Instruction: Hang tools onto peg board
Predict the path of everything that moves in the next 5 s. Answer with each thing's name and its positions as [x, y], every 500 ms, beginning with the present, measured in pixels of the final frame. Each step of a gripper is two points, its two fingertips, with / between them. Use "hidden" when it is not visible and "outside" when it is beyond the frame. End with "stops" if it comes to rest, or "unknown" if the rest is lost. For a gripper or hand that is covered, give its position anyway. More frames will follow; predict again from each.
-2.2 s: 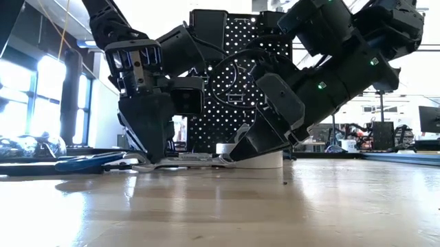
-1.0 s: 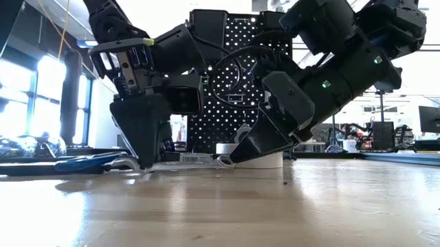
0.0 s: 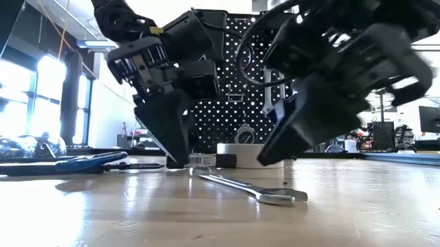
silver combination wrench: [246, 188] [241, 190] [242, 190] [236, 188] [234, 178] [185, 167] [172, 165] [195, 163] [207, 161] [212, 166] [220, 175]
small black tool with barcode label: [201, 161] [242, 163] [244, 163] [245, 163] [247, 163] [249, 162] stops
roll of masking tape: [250, 156] [263, 156] [265, 156] [267, 156] [267, 156] [267, 156] [267, 156] hidden hidden [267, 156] [267, 156]
robot's left gripper: [184, 164]/[184, 164] [230, 174]/[230, 174] [232, 174]/[232, 174] [232, 190]/[232, 190] [228, 188]/[228, 188] [221, 194]/[221, 194] [213, 194]/[213, 194] [210, 194]/[210, 194] [211, 191]/[211, 191] [212, 188]/[212, 188] [221, 182]/[221, 182]
robot's right gripper: [270, 156]/[263, 158] [273, 157]/[267, 160] [283, 173]/[278, 176] [246, 170]/[245, 172] [231, 162]/[230, 163] [216, 144]/[216, 146] [230, 157]/[228, 155] [234, 172]/[230, 159] [238, 166]/[235, 151] [244, 173]/[241, 155] [247, 171]/[247, 155]

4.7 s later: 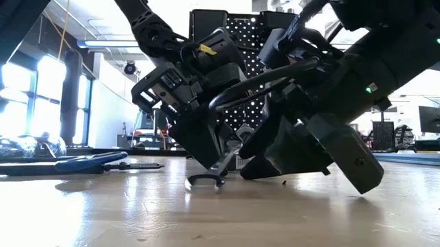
silver combination wrench: [215, 169] [223, 179] [208, 183] [214, 181] [216, 180] [217, 179] [217, 179] [217, 179] [217, 179] [217, 179] [222, 170]
small black tool with barcode label: [252, 162] [254, 162] hidden [261, 162] stops
robot's left gripper: [213, 187]/[213, 187] [222, 181]/[222, 181] [227, 173]/[227, 173] [244, 174]/[244, 174] [206, 154]/[205, 153] [203, 171]/[181, 163] [214, 165]/[193, 154] stops
robot's right gripper: [248, 173]/[245, 155] [245, 171]/[245, 155] [237, 171]/[236, 155] [229, 163]/[227, 148] [273, 162]/[271, 151] [269, 144]/[269, 142] [255, 156]/[255, 156] [265, 166]/[265, 165] [253, 136]/[253, 136] [254, 159]/[254, 159] [261, 168]/[261, 167]

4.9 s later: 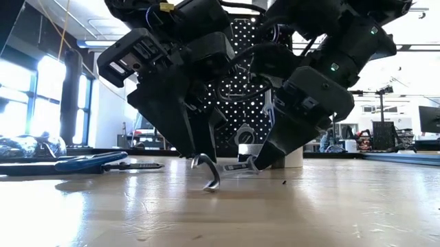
silver combination wrench: [223, 169] [214, 170] [206, 179] [209, 177] [208, 178] [208, 178] [208, 178] [212, 177] [212, 177] [213, 176] [238, 161]
robot's left gripper: [212, 166]/[191, 156] [205, 169]/[183, 160] [198, 173]/[176, 165] [199, 171]/[173, 161] [200, 171]/[176, 161] [202, 171]/[178, 160] [201, 171]/[178, 160] [202, 171]/[177, 160] [202, 170]/[179, 160] [210, 170]/[187, 160] [223, 164]/[206, 153]
robot's right gripper: [260, 167]/[260, 167] [255, 163]/[255, 163] [251, 158]/[251, 159] [256, 162]/[257, 162] [256, 160]/[256, 160] [249, 154]/[249, 154] [255, 159]/[255, 159] [250, 142]/[251, 142] [260, 146]/[261, 146] [261, 162]/[262, 161] [262, 172]/[262, 172]

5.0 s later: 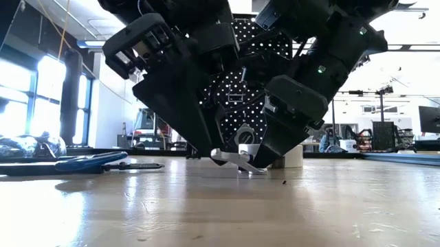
silver combination wrench: [238, 161] [239, 162] [233, 162] [225, 162] [223, 162] [208, 164] [200, 163] [200, 161] [196, 153] [203, 118] [212, 65]
robot's left gripper: [223, 164]/[206, 153] [217, 179]/[201, 165] [218, 165]/[208, 140] [212, 175]/[212, 158] [212, 171]/[214, 159] [204, 168]/[208, 158] [171, 184]/[170, 187] [158, 188]/[154, 191] [148, 181]/[139, 183] [150, 150]/[140, 151] [189, 75]/[184, 74]
robot's right gripper: [262, 172]/[262, 172] [269, 176]/[269, 176] [276, 180]/[276, 180] [271, 176]/[271, 176] [269, 172]/[269, 172] [264, 174]/[264, 174] [262, 172]/[262, 172] [261, 170]/[261, 170] [256, 164]/[257, 165] [265, 142]/[272, 145] [306, 62]/[310, 67]

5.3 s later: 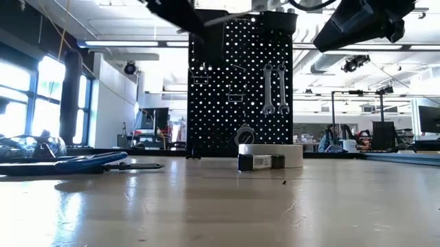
silver combination wrench: [221, 19] hidden hidden hidden [269, 43] [271, 49] [272, 48] [272, 46] [272, 43] [277, 50] [287, 63]
robot's left gripper: [211, 38]/[210, 38] [236, 25]/[237, 25] [242, 20]/[244, 20] [250, 24]/[254, 25] [266, 49]/[271, 50] [269, 65]/[274, 66] [271, 59]/[277, 60] [273, 58]/[279, 60] [273, 55]/[279, 56] [276, 67]/[280, 68] [279, 81]/[283, 80]
robot's right gripper: [316, 45]/[320, 49] [333, 45]/[336, 46] [348, 9]/[348, 12] outside outside [340, 14]/[337, 20] [292, 42]/[293, 47] [266, 49]/[268, 53] [267, 46]/[267, 46] [268, 57]/[268, 57] [286, 68]/[286, 68]

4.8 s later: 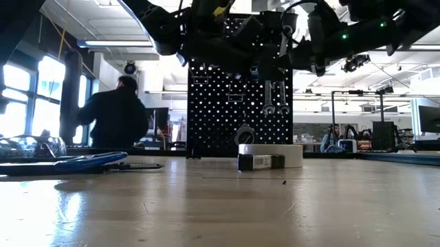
silver combination wrench: [280, 56] [296, 74] [282, 82] [284, 78] [284, 80] [283, 88] stops
robot's left gripper: [281, 76]/[285, 76] [279, 86]/[282, 86] [283, 89]/[286, 89] [282, 97]/[285, 98] [283, 96]/[286, 97] [284, 94]/[287, 94] [283, 94]/[286, 95] [281, 100]/[284, 100] [237, 95]/[237, 96] [164, 123]/[161, 123] [178, 119]/[175, 120]
robot's right gripper: [277, 64]/[277, 64] [292, 81]/[292, 81] [278, 83]/[278, 83] [282, 83]/[282, 83] [284, 85]/[284, 85] [280, 92]/[280, 93] [280, 92]/[280, 92] [281, 87]/[284, 91] [297, 63]/[297, 71] [335, 47]/[323, 62] [340, 25]/[323, 44]

